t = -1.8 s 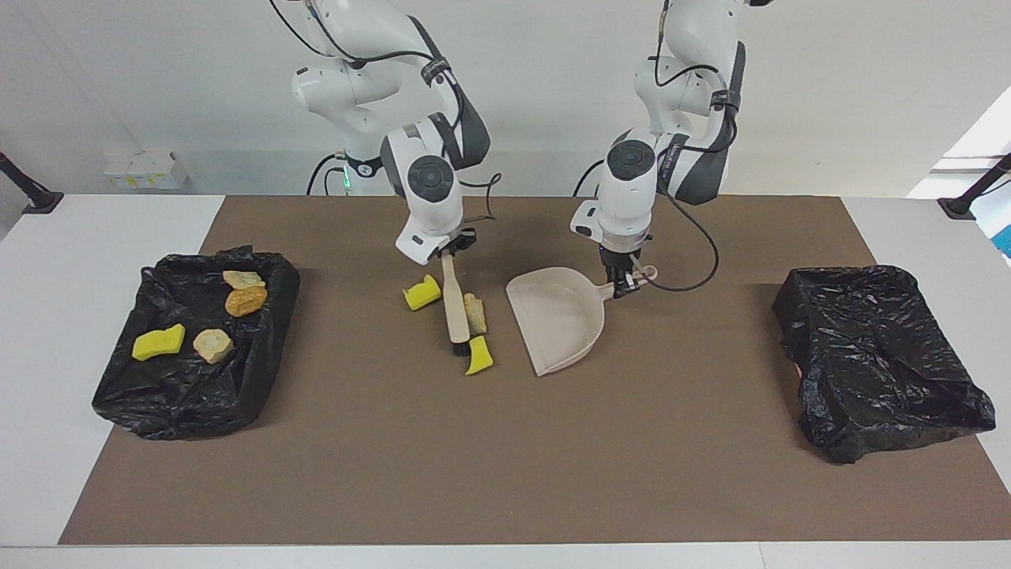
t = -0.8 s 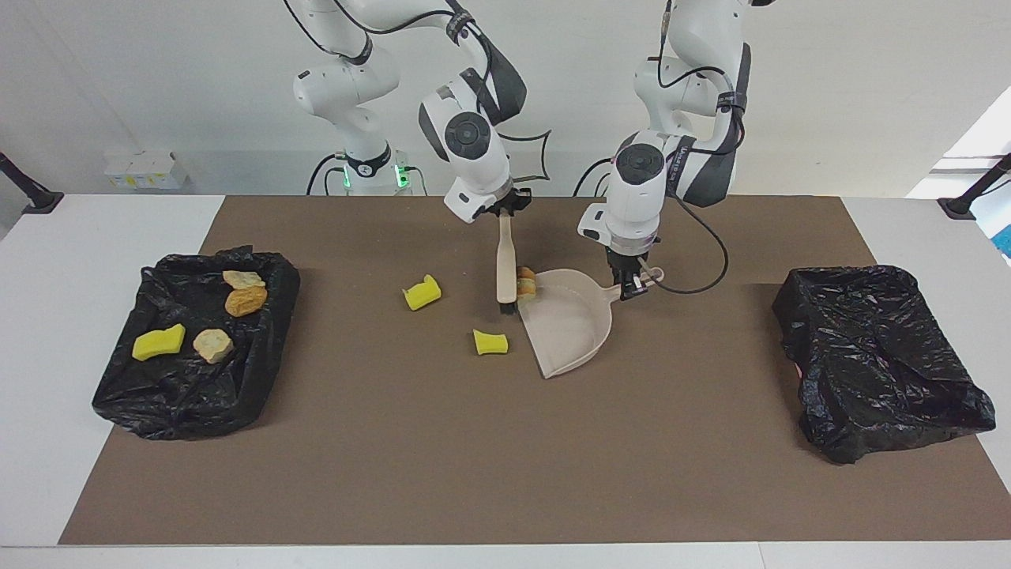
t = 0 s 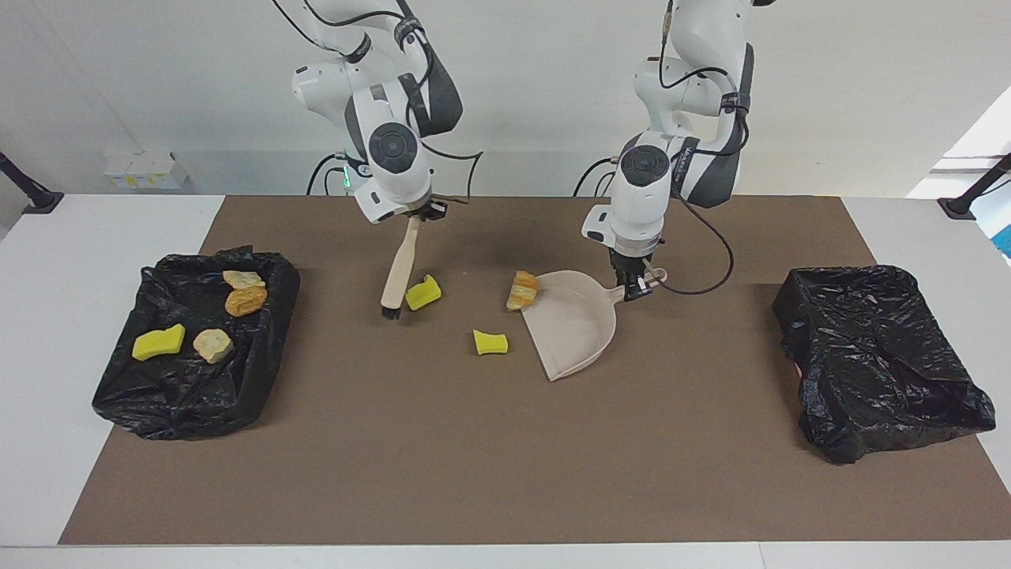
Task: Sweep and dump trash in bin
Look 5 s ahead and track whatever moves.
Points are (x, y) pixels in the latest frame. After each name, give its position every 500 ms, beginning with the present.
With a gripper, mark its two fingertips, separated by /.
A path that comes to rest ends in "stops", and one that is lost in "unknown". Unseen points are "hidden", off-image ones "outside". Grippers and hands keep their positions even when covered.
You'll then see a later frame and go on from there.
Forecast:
beige hand brush: (400, 269) (379, 269) (432, 283) (493, 298) (524, 284) (523, 275) (502, 299) (510, 317) (540, 310) (535, 300) (513, 305)
beige dustpan: (572, 321) (572, 321) (572, 321) (573, 321) (575, 321) (575, 321) (575, 321) (575, 321) (576, 322) (580, 322) (592, 319)
yellow sponge piece: (422, 292) (422, 292) (454, 296) (510, 306) (542, 297) (544, 293) (524, 302) (526, 305) (546, 296) (548, 293) (532, 305)
yellow sponge piece: (490, 341) (490, 341) (494, 343) (514, 349) (537, 348) (537, 348) (537, 348) (544, 338) (560, 318) (561, 316) (575, 322)
bread piece: (523, 291) (523, 291) (524, 291) (536, 291) (570, 293) (578, 297) (578, 297) (579, 297) (581, 297) (583, 297) (594, 302)
robot's left gripper: (622, 288)/(629, 300) (622, 288)/(629, 300) (622, 288)/(629, 300) (623, 289)/(630, 300) (625, 289)/(631, 300) (625, 289)/(631, 300) (625, 289)/(631, 300) (625, 289)/(631, 300) (625, 289)/(632, 300) (629, 290)/(636, 302) (646, 294)/(651, 306)
robot's right gripper: (415, 214)/(427, 217) (395, 221)/(405, 223) (425, 235)/(436, 236) (489, 254)/(500, 253) (516, 240)/(527, 238) (506, 226)/(517, 224) (472, 250)/(483, 248) (478, 286)/(489, 283) (512, 271)/(522, 268) (506, 253)/(516, 250) (487, 257)/(499, 254)

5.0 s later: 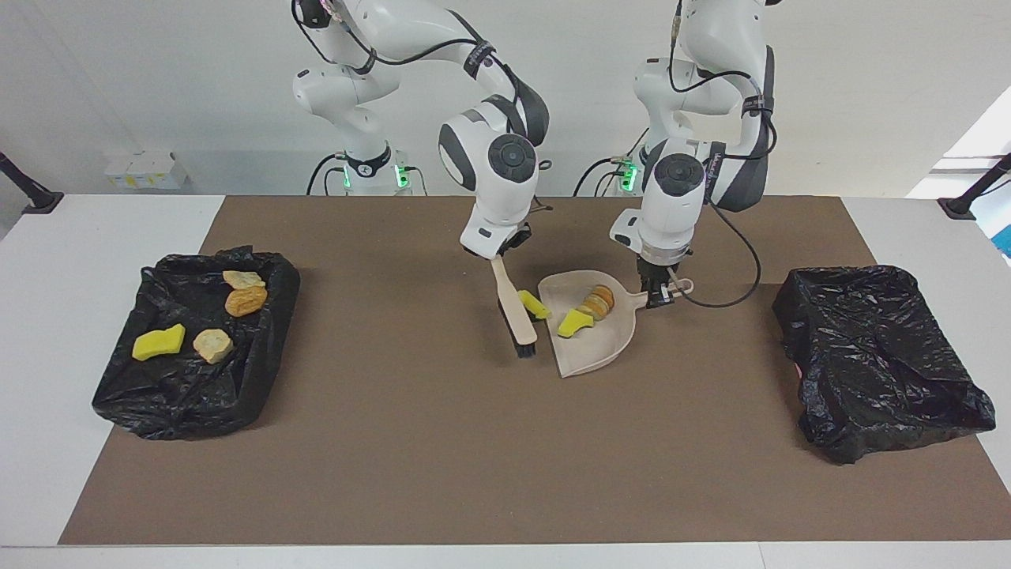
beige hand brush: (513, 305) (506, 291) (543, 284) (562, 279) (534, 275) (520, 271) (526, 263) (543, 249) stops
beige dustpan: (592, 319) (597, 319) (597, 319) (597, 319) (598, 319) (613, 323) (674, 332) (776, 337) (863, 332) (941, 327) (959, 325)
yellow sponge piece: (532, 305) (511, 317) (551, 306) (579, 303) (571, 303) (585, 306) (641, 314) (734, 318) (817, 312) (890, 307) (889, 308)
yellow sponge piece: (575, 322) (580, 322) (580, 323) (584, 328) (591, 333) (605, 337) (669, 347) (776, 353) (864, 347) (941, 342) (948, 345)
bread piece: (594, 302) (600, 303) (601, 303) (601, 303) (599, 303) (614, 306) (673, 313) (769, 315) (855, 310) (930, 306) (929, 311)
robot's left gripper: (646, 294)/(651, 306) (652, 297)/(657, 309) (652, 296)/(657, 309) (652, 296)/(656, 308) (652, 296)/(656, 308) (660, 300)/(665, 312) (732, 301)/(740, 314) (850, 291)/(864, 303) (962, 279)/(979, 291) outside outside
robot's right gripper: (487, 257)/(499, 254) (486, 241)/(498, 240) (526, 236)/(538, 233) (554, 236)/(566, 234) (517, 228)/(529, 227) (504, 227)/(514, 226) (516, 218)/(526, 217) (534, 209)/(544, 209) (526, 205)/(554, 205) (504, 212)/(544, 213) (452, 235)/(498, 229)

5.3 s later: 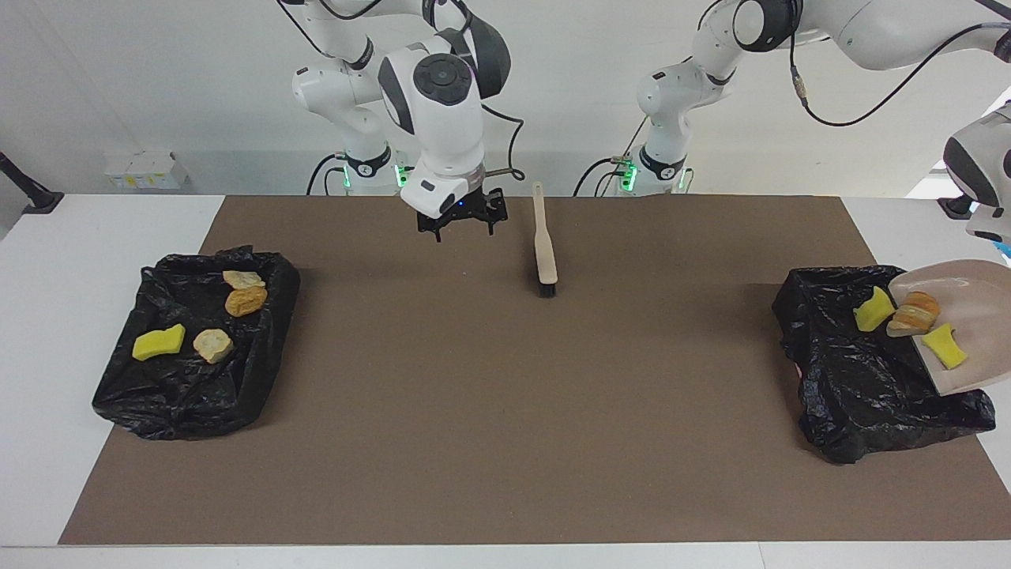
beige dustpan: (965, 322) (981, 305) (970, 303) (943, 294) (782, 331) (724, 351) (641, 374) (570, 385) (555, 385) stops
yellow sponge piece: (943, 345) (963, 332) (910, 347) hidden (923, 352) stops
bread piece: (913, 315) (912, 346) (893, 349) stops
robot's left gripper: outside outside outside (964, 245)/(977, 260) (826, 274)/(841, 285) (690, 304)/(706, 311) (594, 319)/(610, 322) (552, 318)/(567, 318) (544, 323)/(559, 323) (540, 325)/(581, 325) (612, 315)/(662, 319)
robot's right gripper: (412, 243)/(462, 235) (312, 244)/(368, 240) (226, 239)/(285, 238) (223, 222)/(282, 223) (224, 216)/(283, 216) (229, 215)/(288, 215) (243, 207)/(300, 207) stops

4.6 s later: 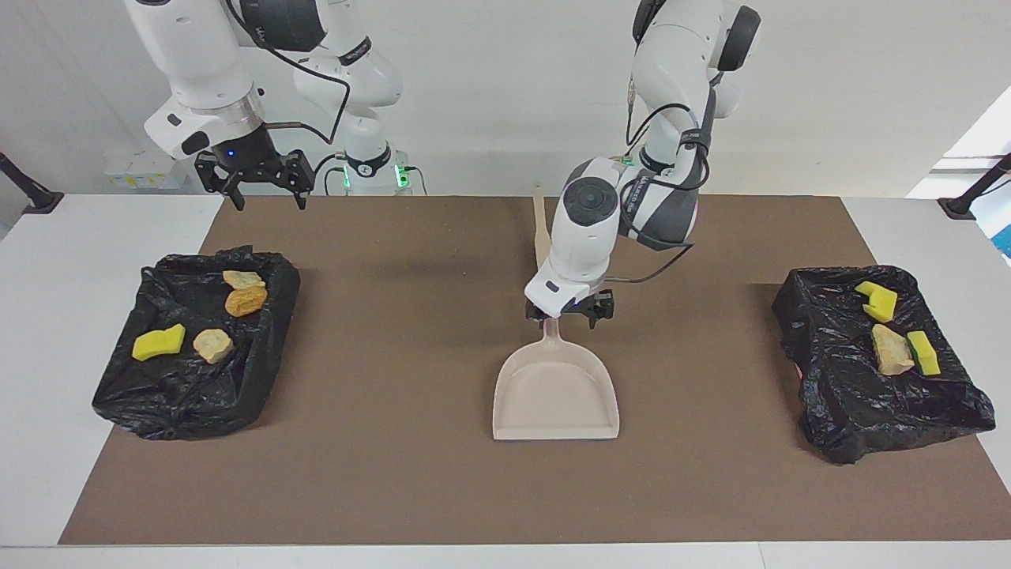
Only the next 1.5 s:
robot's left gripper: (550, 326)/(596, 325) (641, 300)/(693, 306) (725, 219)/(784, 227) (760, 186)/(821, 193)

